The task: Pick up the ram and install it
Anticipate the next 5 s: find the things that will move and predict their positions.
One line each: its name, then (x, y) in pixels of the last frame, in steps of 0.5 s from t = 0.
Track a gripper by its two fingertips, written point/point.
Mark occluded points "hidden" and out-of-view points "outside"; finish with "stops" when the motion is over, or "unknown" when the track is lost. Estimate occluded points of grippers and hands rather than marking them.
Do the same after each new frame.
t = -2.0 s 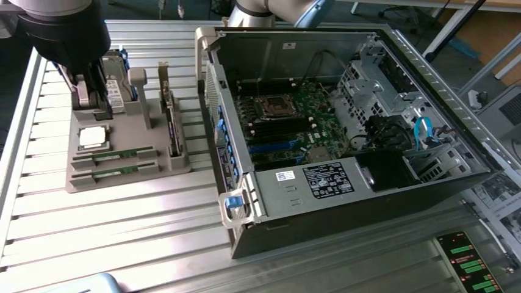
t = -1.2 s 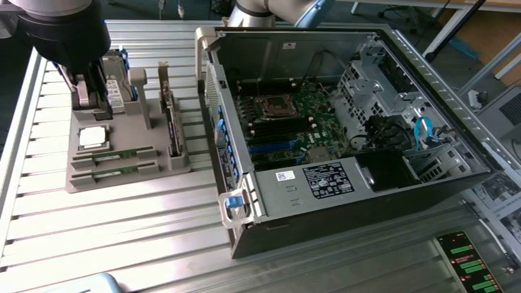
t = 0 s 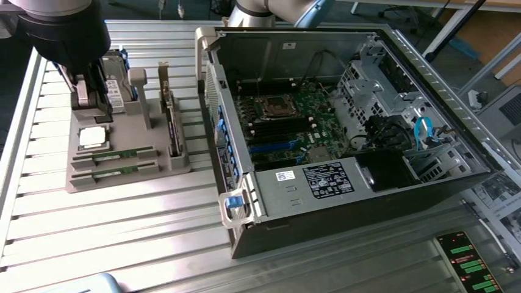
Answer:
gripper: (105, 113)/(105, 118) (105, 112)/(105, 120) (105, 115)/(105, 123) (105, 117)/(105, 125) (105, 118)/(105, 125) (106, 120)/(106, 128) (107, 124)/(108, 132) (108, 127)/(109, 135) (109, 129)/(110, 137) (110, 132)/(111, 139) (111, 134)/(111, 141)

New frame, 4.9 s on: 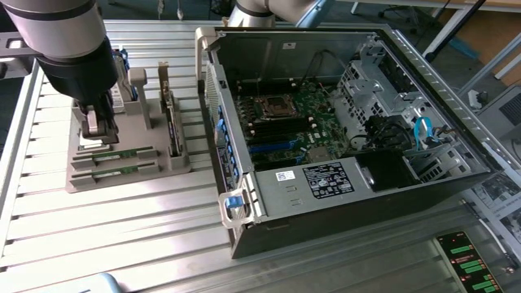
gripper: (111, 133)/(111, 141) (112, 136)/(112, 143) (113, 138)/(113, 145) (114, 140)/(114, 147) (114, 142)/(115, 149) (115, 144)/(116, 151) (116, 146)/(116, 153) (117, 148)/(117, 155) (118, 150)/(118, 157) stops

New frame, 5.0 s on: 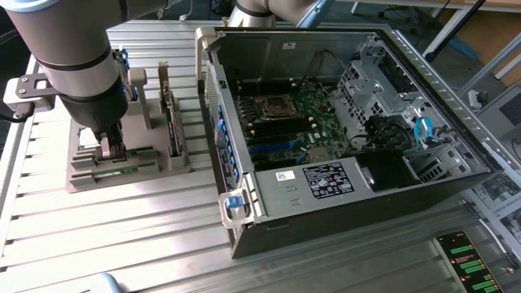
gripper: (119, 153)/(119, 160) (119, 154)/(119, 161) (119, 158)/(119, 166) (119, 160)/(119, 167) (119, 161)/(120, 169) (119, 162)/(120, 169) (122, 162)/(122, 169) stops

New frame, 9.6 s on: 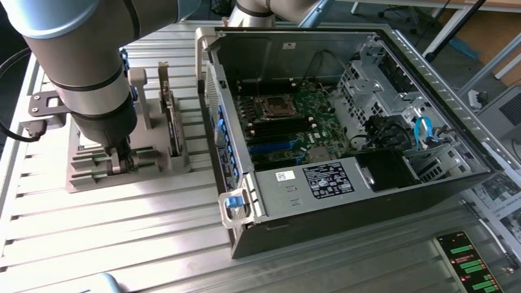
green RAM stick: (115, 172) (115, 172) (114, 171) (114, 169) (112, 167) (111, 165) (109, 162) (107, 158) (104, 154) (102, 152) (101, 148)
gripper: (126, 167)/(127, 170) (126, 168)/(127, 169) (126, 168)/(127, 169) (126, 166)/(126, 167) (125, 163)/(125, 164) (123, 160)/(123, 161) (122, 157)/(122, 158) (120, 153)/(120, 154) (119, 149)/(119, 149) (117, 145)/(117, 146) (116, 142)/(116, 143)

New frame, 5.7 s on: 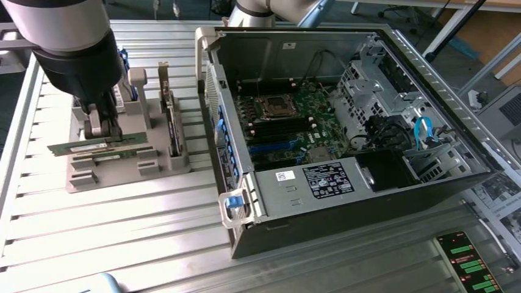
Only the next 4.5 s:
green RAM stick: (98, 144) (96, 140) (93, 137) (91, 132) (88, 126) (85, 121) (82, 115) (78, 110) (75, 104) (73, 101)
gripper: (114, 137)/(114, 138) (113, 133)/(113, 134) (111, 128)/(111, 129) (109, 123)/(109, 124) (107, 118)/(107, 119) (104, 112)/(104, 113) (102, 106)/(102, 107) (99, 99)/(99, 100) (97, 94)/(97, 95) (95, 89)/(95, 90)

